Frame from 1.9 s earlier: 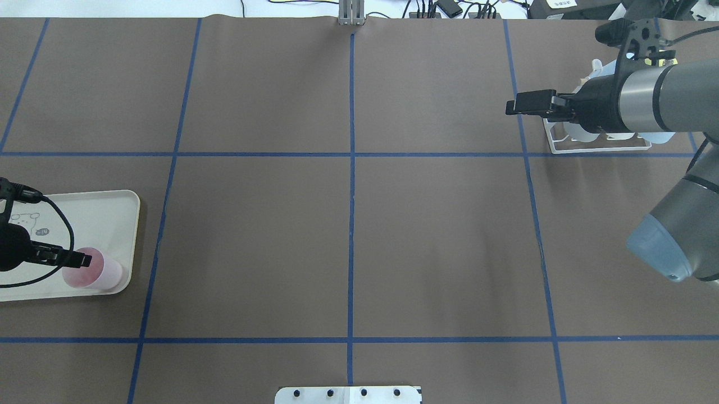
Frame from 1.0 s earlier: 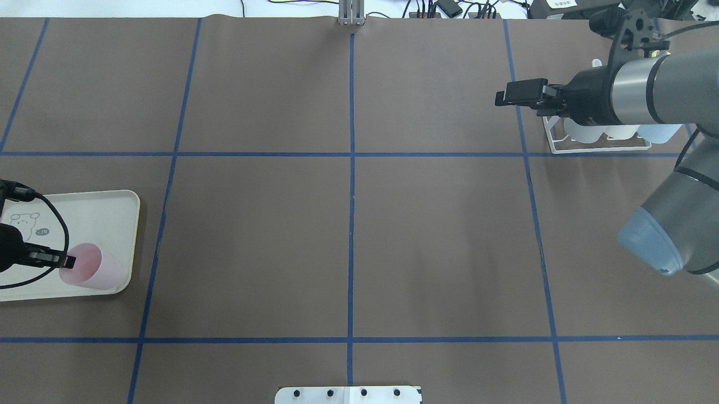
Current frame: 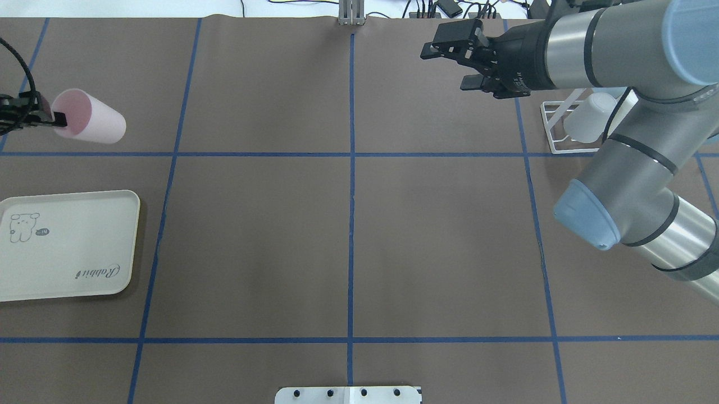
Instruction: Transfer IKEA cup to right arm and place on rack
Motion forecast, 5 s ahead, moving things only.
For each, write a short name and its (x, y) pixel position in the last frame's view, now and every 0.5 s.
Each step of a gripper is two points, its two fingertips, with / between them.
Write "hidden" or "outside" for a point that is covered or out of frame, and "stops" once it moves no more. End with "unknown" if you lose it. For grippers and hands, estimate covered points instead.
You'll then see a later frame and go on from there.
pink plastic cup: (90, 117) (125, 84) (161, 50) (192, 33) (217, 26) (254, 40) (285, 55) (302, 69) (309, 75) (312, 78) (315, 80)
robot's left gripper: (63, 121)/(64, 121) (110, 78)/(111, 77) (154, 65)/(154, 64) (191, 61)/(190, 60) (219, 56)/(218, 55) (256, 71)/(255, 70) (287, 89)/(287, 88) (302, 101)/(301, 99) (320, 109)/(319, 107) stops
robot's right gripper: (424, 55)/(460, 84) (371, 46)/(403, 83) (345, 29)/(369, 76) (322, 9)/(343, 62) (320, 21)/(337, 71) (320, 28)/(338, 76) (317, 30)/(335, 78) (313, 35)/(331, 82) (313, 36)/(331, 82) (312, 37)/(330, 84) (309, 39)/(325, 79)

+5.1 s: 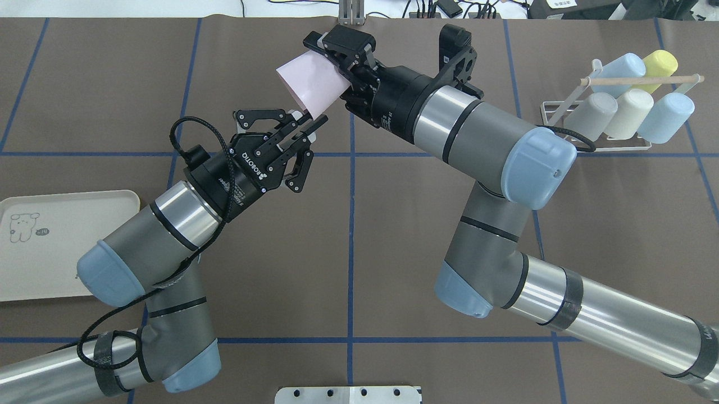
pink plastic cup: (316, 81) (343, 50) (371, 19) (425, 3) (484, 7) (530, 14) (557, 21) (584, 28) (602, 36) (602, 43) (600, 50)
robot's left gripper: (324, 114)/(318, 106) (327, 135)/(298, 89) (320, 139)/(288, 86) (287, 140)/(264, 92) (229, 133)/(228, 87) (172, 152)/(185, 119) (131, 168)/(154, 145) stops
robot's right gripper: (309, 40)/(324, 77) (312, 36)/(325, 70) outside/(362, 18) outside outside outside outside (596, 5)/(631, 7) (590, 18)/(624, 20) (593, 25)/(626, 27) (591, 33)/(625, 35)

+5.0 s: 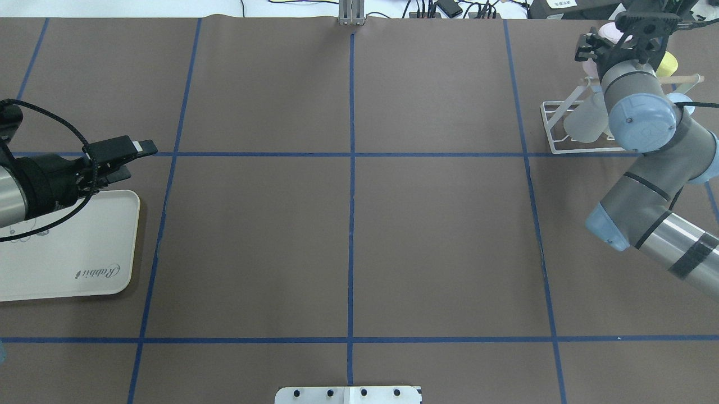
pink plastic cup: (601, 49) (592, 59) (579, 74) stops
robot's left gripper: (130, 170)/(154, 148) (131, 170)/(155, 147) (132, 168)/(156, 146) (131, 167)/(155, 145) (81, 140)/(111, 126) outside/(30, 116) outside outside outside outside outside
robot's right gripper: (592, 32)/(625, 34) (584, 43)/(616, 44) (572, 51)/(612, 52) (571, 44)/(616, 46) outside (715, 8)/outside outside outside outside outside outside

